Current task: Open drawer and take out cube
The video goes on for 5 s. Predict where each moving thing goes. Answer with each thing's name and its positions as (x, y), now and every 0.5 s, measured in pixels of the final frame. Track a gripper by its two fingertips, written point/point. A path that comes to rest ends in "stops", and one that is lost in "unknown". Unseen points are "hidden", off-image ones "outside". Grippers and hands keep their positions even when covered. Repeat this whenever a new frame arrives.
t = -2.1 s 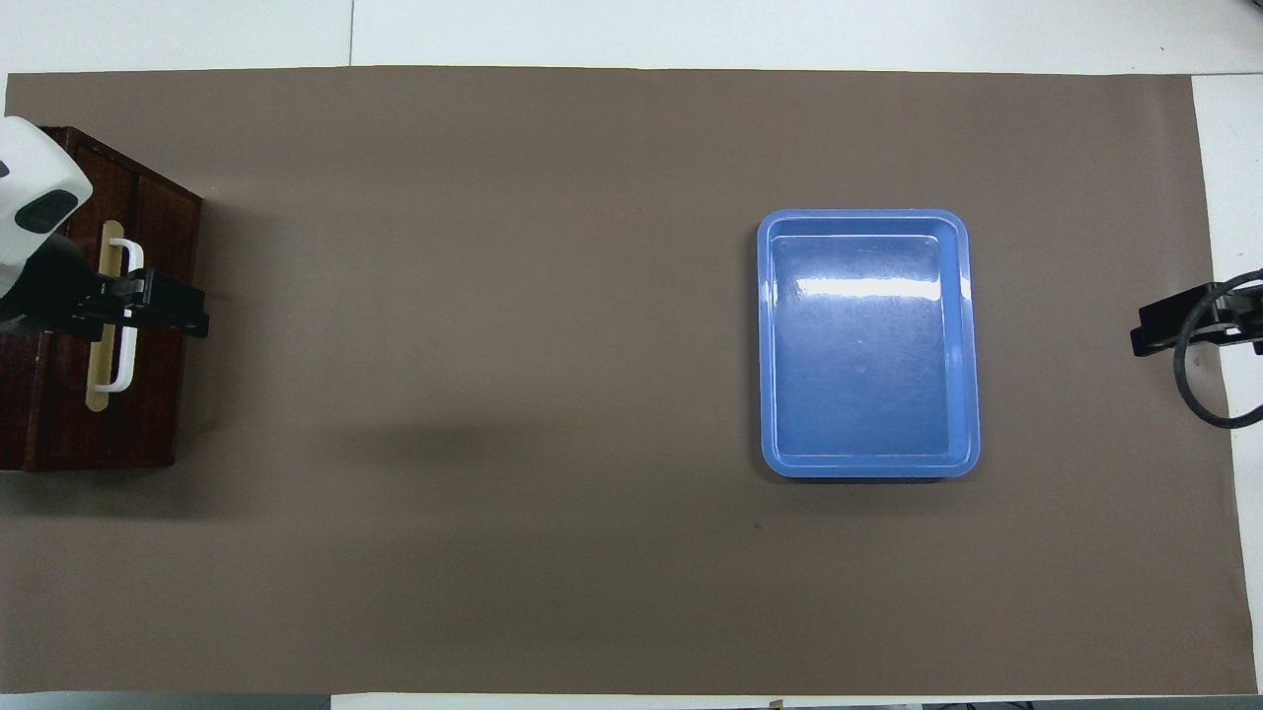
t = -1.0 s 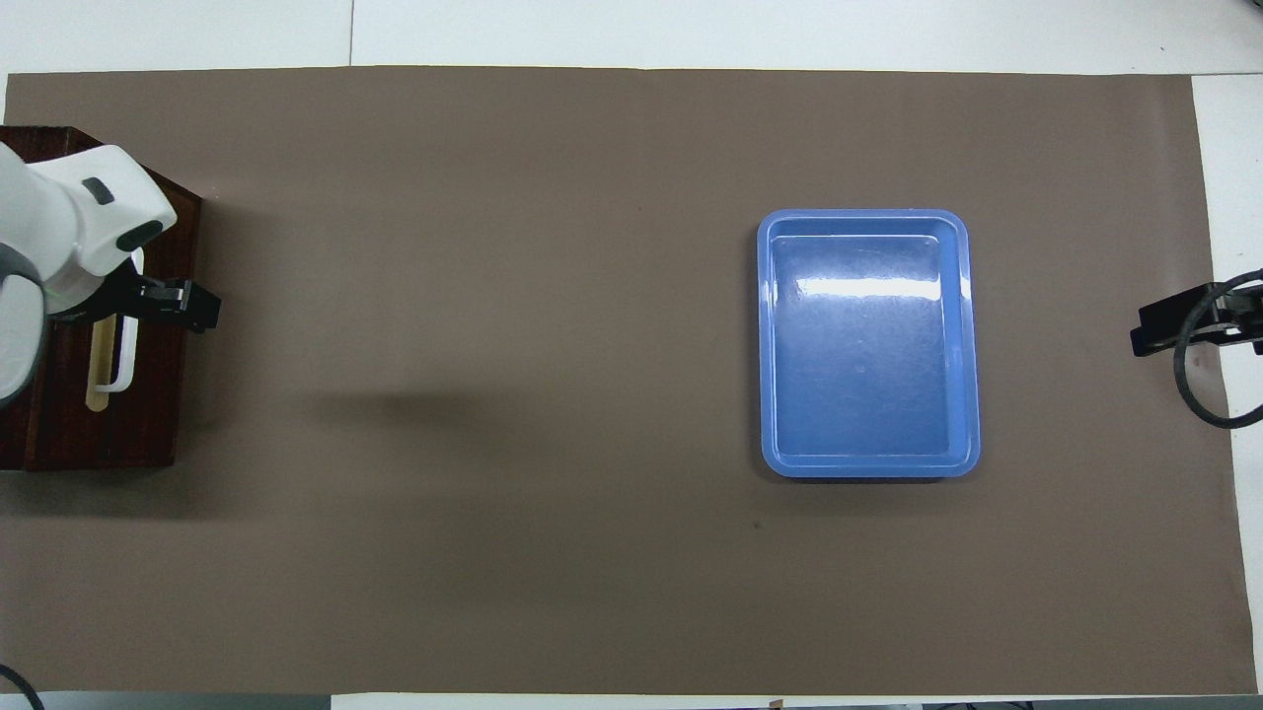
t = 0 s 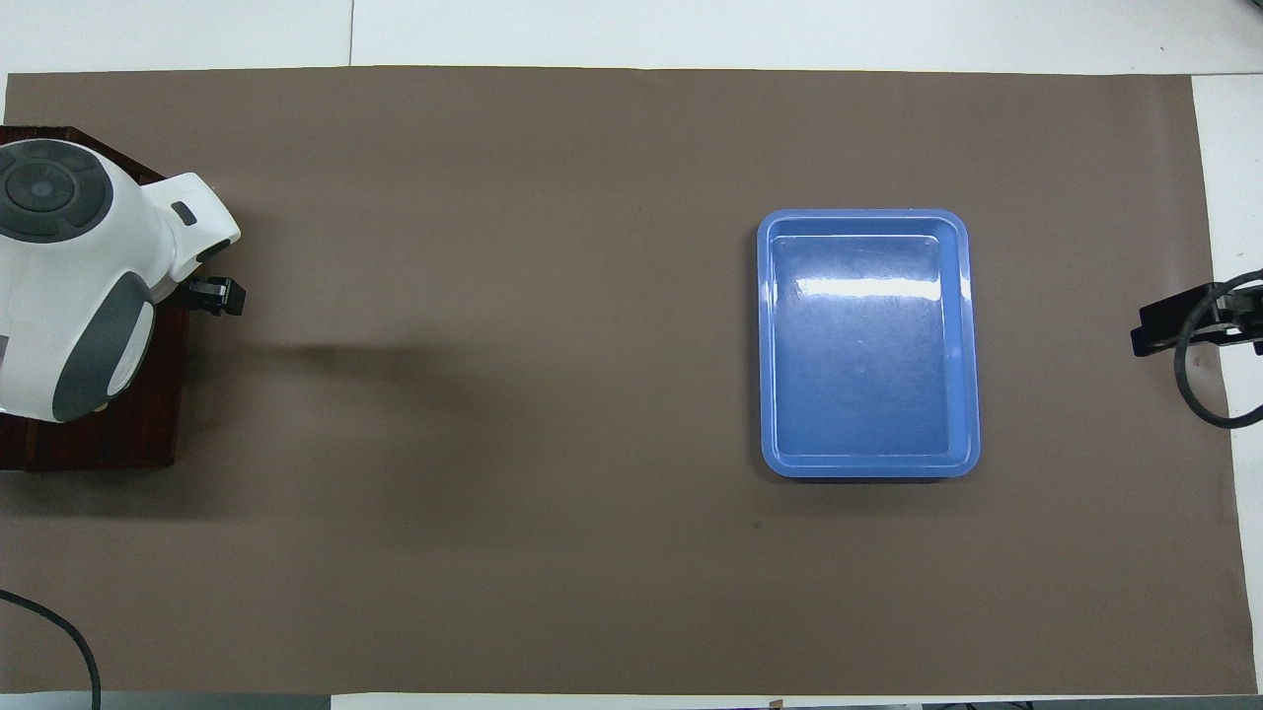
wooden drawer with white handle: (91, 302) (91, 302) (96, 302) (110, 303) (132, 304) (146, 304) stops
yellow cube: hidden hidden hidden (93, 296) (134, 296) (164, 298) (164, 298) hidden (164, 298) stops
robot's left gripper: (215, 304)/(123, 290) (218, 315)/(129, 301) (237, 314)/(151, 298) (277, 314)/(194, 294) (313, 318)/(232, 294) (334, 322)/(256, 296) (322, 310)/(239, 283) (273, 264)/(173, 258) (169, 223)/(91, 281) (112, 220)/(80, 305) (105, 229)/(98, 312)
robot's right gripper: (1259, 341)/(1145, 342) (1261, 341)/(1147, 342) outside/(1152, 342) outside/(1154, 333) outside/(1154, 329) outside/(1166, 324) outside/(1161, 324) outside/(1160, 325) stops

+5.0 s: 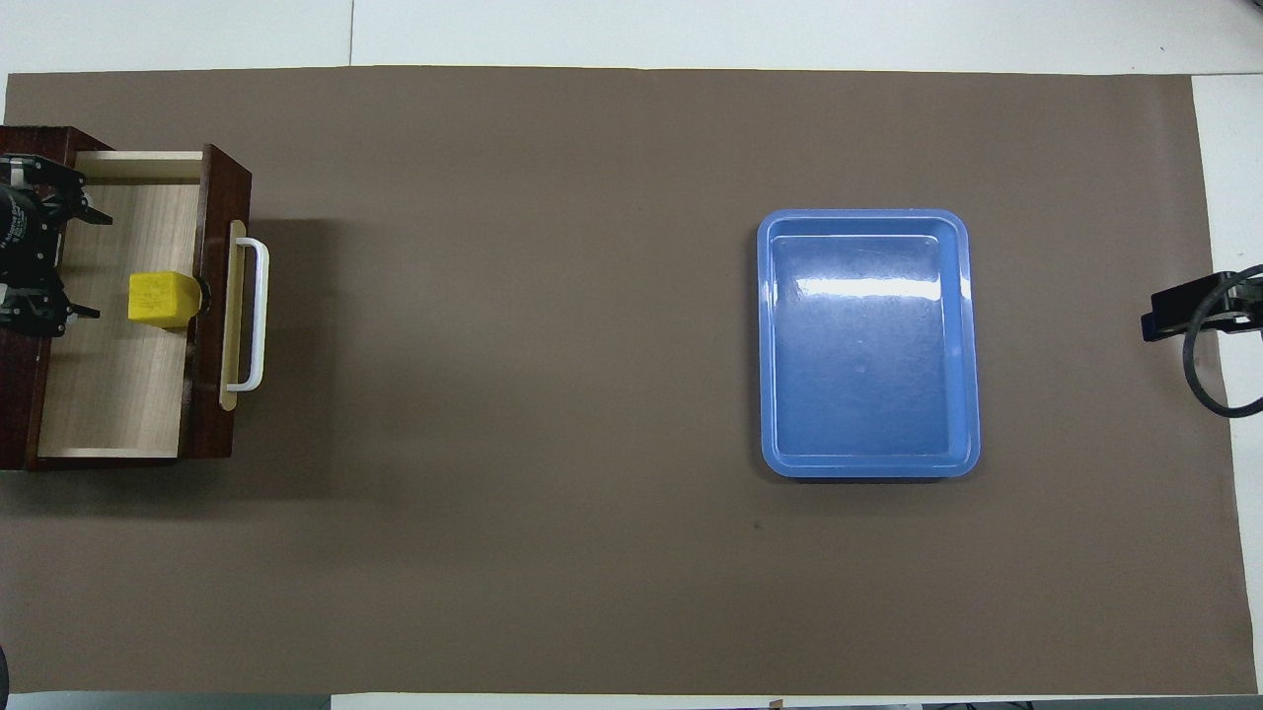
yellow cube: (164, 298) (164, 298) (164, 298) (165, 296) (152, 285) (192, 262) (318, 252) (405, 267) (438, 269) (453, 270) (462, 274)
robot's left gripper: (102, 227)/(95, 311) (127, 245)/(125, 325) (142, 253)/(140, 331) (150, 271)/(149, 317) (135, 256)/(135, 303) (166, 221)/(163, 274) (342, 234)/(342, 287) (404, 245)/(409, 297) (419, 250)/(424, 300) (433, 247)/(439, 297) (437, 250)/(444, 300)
robot's right gripper: outside/(1152, 327) (1258, 336)/(1147, 334) (1253, 331)/(1143, 330) (1230, 341)/(1123, 334) (1060, 369)/(975, 327) (810, 366)/(764, 292) (652, 385)/(631, 301) (582, 370)/(569, 289) (525, 311)/(523, 229) (480, 328)/(479, 244) (470, 339)/(466, 256)

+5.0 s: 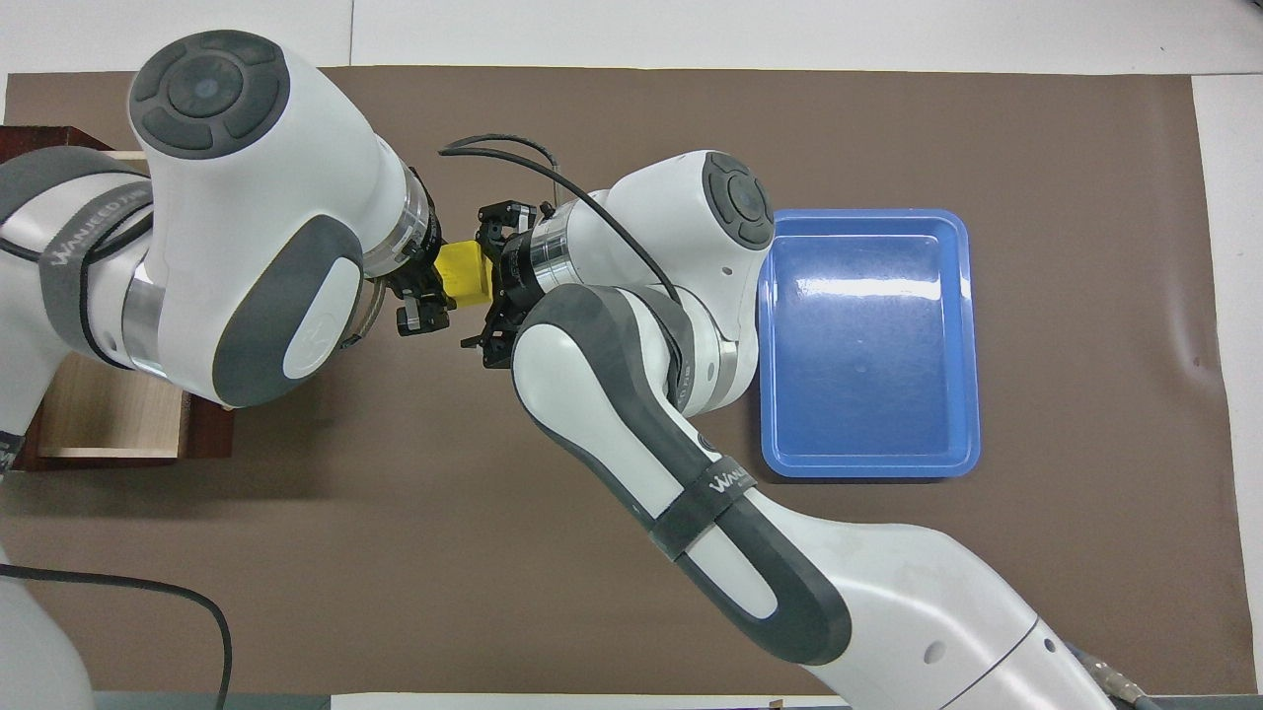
wooden drawer with white handle: (146, 304) (146, 304) (146, 304) (146, 304) (146, 304) (146, 304) (142, 304) (124, 305) (107, 305) (91, 302) (91, 302)
yellow cube: (462, 274) (464, 276) (475, 270) (483, 259) (540, 225) (693, 175) (790, 188) (806, 248) (817, 287) (811, 292) (805, 295)
robot's left gripper: (438, 250)/(444, 300) (440, 255)/(446, 304) (448, 247)/(456, 297) (443, 233)/(453, 306) (403, 238)/(410, 321) (297, 247)/(293, 327) (225, 249)/(211, 329) (191, 254)/(171, 333) (116, 258)/(92, 337) (76, 256)/(56, 337) (94, 251)/(70, 332)
robot's right gripper: (470, 338)/(467, 255) (469, 329)/(467, 260) (478, 303)/(475, 253) (486, 289)/(483, 238) (528, 268)/(527, 217) (726, 198)/(727, 151) (803, 260)/(799, 219) (811, 300)/(806, 261) (810, 313)/(806, 275) stops

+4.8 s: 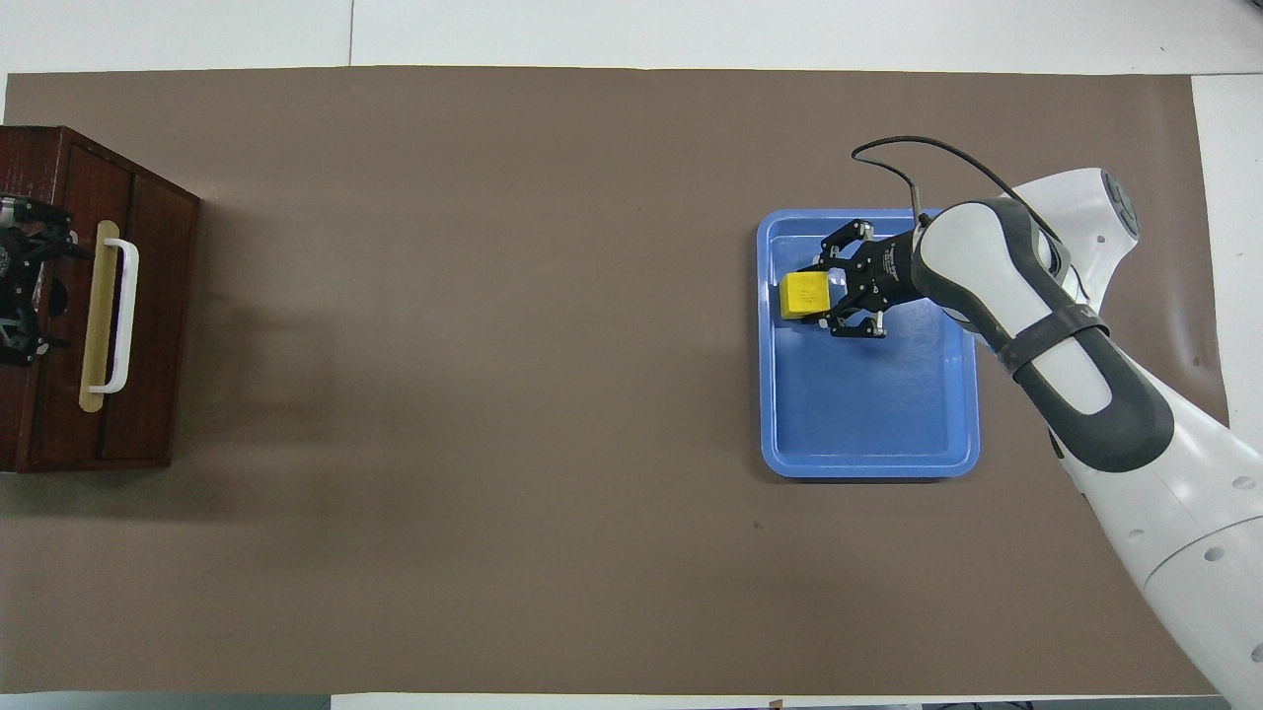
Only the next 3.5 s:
robot's left gripper: (82, 256)/(60, 337) (124, 233)/(99, 318) (144, 229)/(84, 307) (101, 272)/(1, 312) (173, 271)/(72, 301) (201, 297)/(99, 305) (200, 323)/(97, 325) (200, 324)/(97, 326)
robot's right gripper: (805, 317)/(800, 274) (806, 310)/(800, 263) (824, 282)/(815, 226) (955, 274)/(916, 184) (1122, 269)/(1022, 237) (1193, 262)/(1088, 278) (1217, 338)/(1115, 350) (1223, 317)/(1119, 332)

